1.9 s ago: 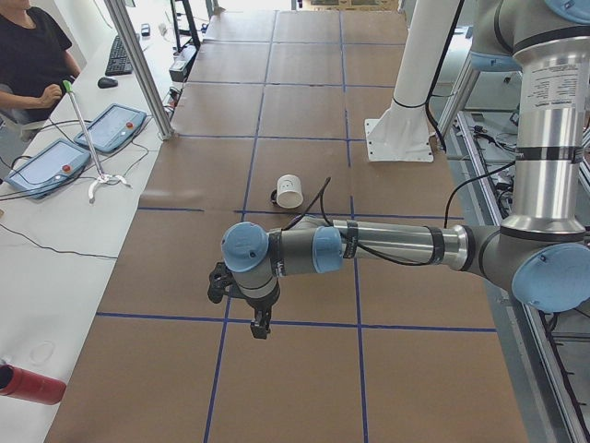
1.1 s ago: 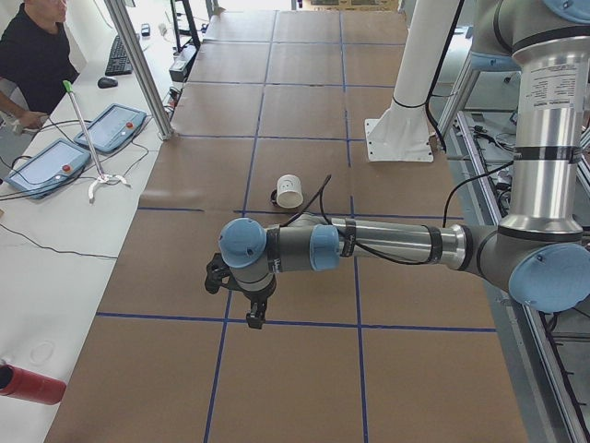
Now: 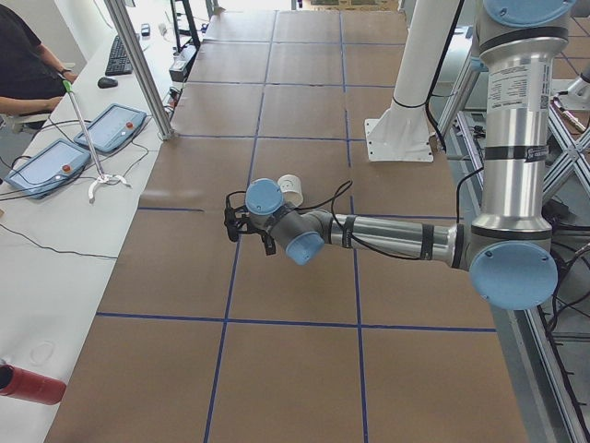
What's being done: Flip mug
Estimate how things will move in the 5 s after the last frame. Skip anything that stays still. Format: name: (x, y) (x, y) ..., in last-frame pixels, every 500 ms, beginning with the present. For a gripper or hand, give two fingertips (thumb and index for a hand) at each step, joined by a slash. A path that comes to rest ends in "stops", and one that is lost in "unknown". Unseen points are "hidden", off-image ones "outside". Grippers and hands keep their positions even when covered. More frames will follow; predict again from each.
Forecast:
white mug with black handle: (289, 191) (289, 191) (289, 191) (289, 191) (289, 191) (287, 189) (286, 187) (284, 184) (281, 171) (277, 159) (272, 144)
human hand on the left: (59, 98)/(63, 99) (56, 101)/(60, 104) (53, 102)/(58, 107) (53, 102)/(58, 107) (53, 102)/(58, 107) (53, 102)/(58, 107) (53, 102)/(58, 107) (56, 101)/(61, 106) (75, 92)/(81, 97) (94, 83)/(100, 88) (108, 77)/(114, 81)
robot's left gripper: (268, 247)/(263, 220) (283, 226)/(276, 201) (294, 212)/(288, 188) (293, 195)/(289, 173) (296, 196)/(295, 174) (294, 196)/(293, 174) (288, 190)/(287, 168) (286, 186)/(285, 170) (286, 173)/(285, 172) (284, 158)/(284, 157) (270, 133)/(270, 132)

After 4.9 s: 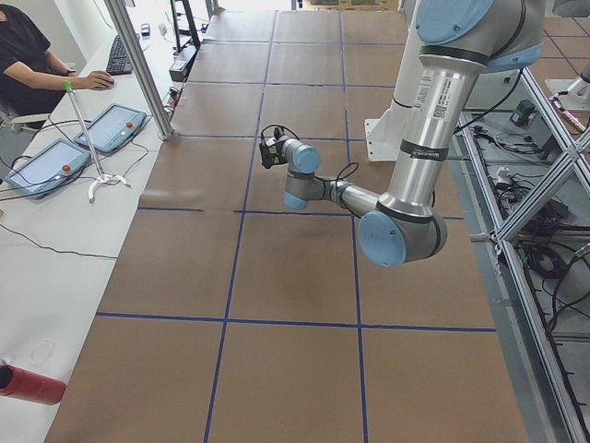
white mug with black handle: (275, 150) (267, 131) (270, 128) (276, 127) (281, 126) (284, 130) stops
human hand on the left: (108, 77)/(114, 81) (108, 77)/(114, 81) (108, 77)/(114, 81) (108, 77)/(114, 81) (108, 77)/(114, 81) (108, 77)/(114, 81) (108, 77)/(114, 81) (108, 77)/(114, 81) (91, 78)/(98, 81) (69, 84)/(76, 87) (54, 100)/(59, 105)
robot's left gripper: (275, 142)/(275, 141) (262, 121)/(262, 120) (266, 114)/(265, 113) (271, 119)/(271, 118) (278, 121)/(278, 120) (282, 125)/(282, 124) (284, 127)/(283, 127) (286, 128)/(281, 118) (283, 117)/(278, 103) (261, 130)/(261, 114) (234, 177)/(243, 159)

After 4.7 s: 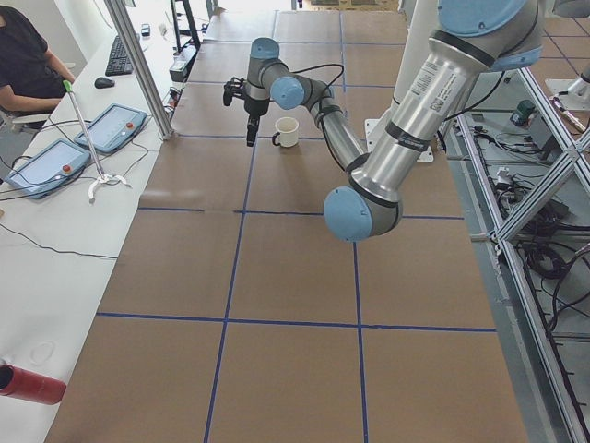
robot's left gripper: (249, 147)/(253, 130) (228, 206)/(240, 186) (227, 287)/(244, 259) (241, 313)/(253, 280) (246, 315)/(257, 282) (249, 316)/(260, 283) (253, 316)/(264, 282) (256, 320)/(266, 287) (258, 322)/(268, 289) (262, 330)/(270, 296) (261, 329)/(269, 295)

